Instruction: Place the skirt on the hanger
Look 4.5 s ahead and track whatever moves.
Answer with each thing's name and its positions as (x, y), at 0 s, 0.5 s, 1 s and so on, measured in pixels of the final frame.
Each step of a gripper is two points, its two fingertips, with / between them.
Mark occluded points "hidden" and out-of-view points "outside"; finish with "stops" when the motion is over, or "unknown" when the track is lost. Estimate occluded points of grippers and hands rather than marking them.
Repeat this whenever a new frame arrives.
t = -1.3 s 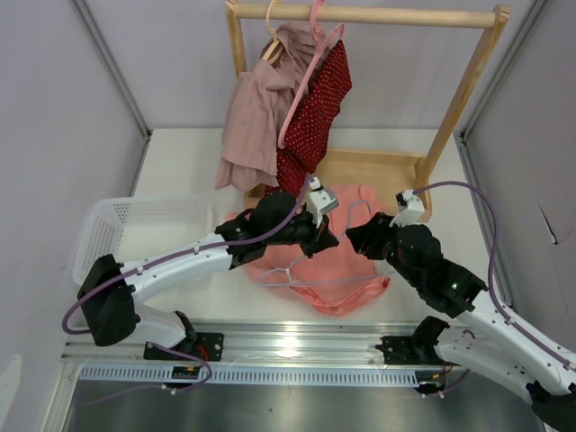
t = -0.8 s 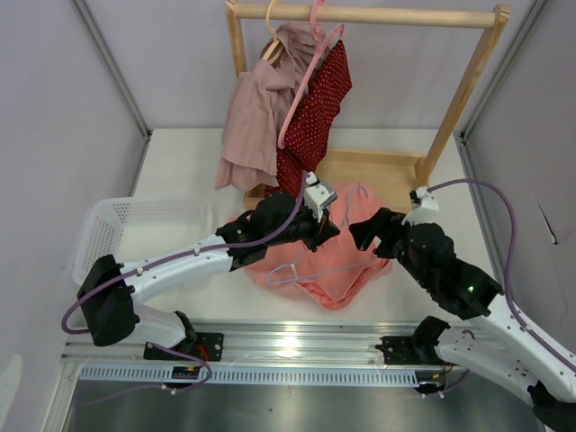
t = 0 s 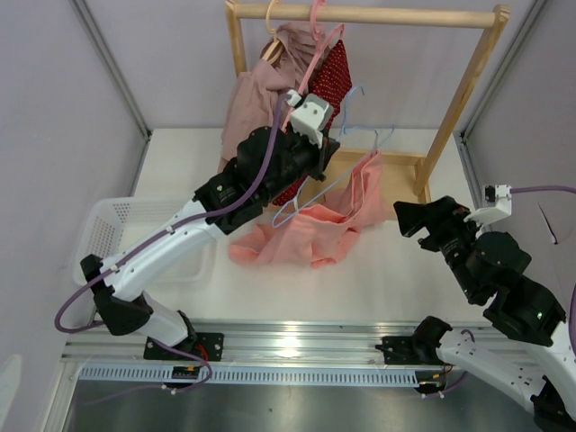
salmon pink skirt: (321, 222) (329, 205) (331, 194) (333, 183) (337, 176) (340, 168) (338, 173) stops
light blue wire hanger: (333, 162) (346, 120) (348, 101) (351, 89) (351, 82) (348, 76) (352, 78) (348, 81) stops
robot's left gripper: (339, 143)/(339, 143) (351, 99)/(351, 99) (350, 83)/(350, 83) (352, 66)/(352, 66) (354, 60)/(354, 60) (351, 49)/(351, 49) (354, 56)/(354, 56) (343, 60)/(360, 61) (280, 79)/(318, 86) (217, 189)/(248, 199)
robot's right gripper: (396, 202)/(421, 210) (398, 194)/(424, 203) (395, 193)/(421, 201) (391, 193)/(417, 201) (389, 197)/(415, 204) (385, 200)/(411, 206) (383, 201)/(409, 207) (385, 202)/(411, 208) (379, 202)/(407, 208) (374, 206)/(406, 213)

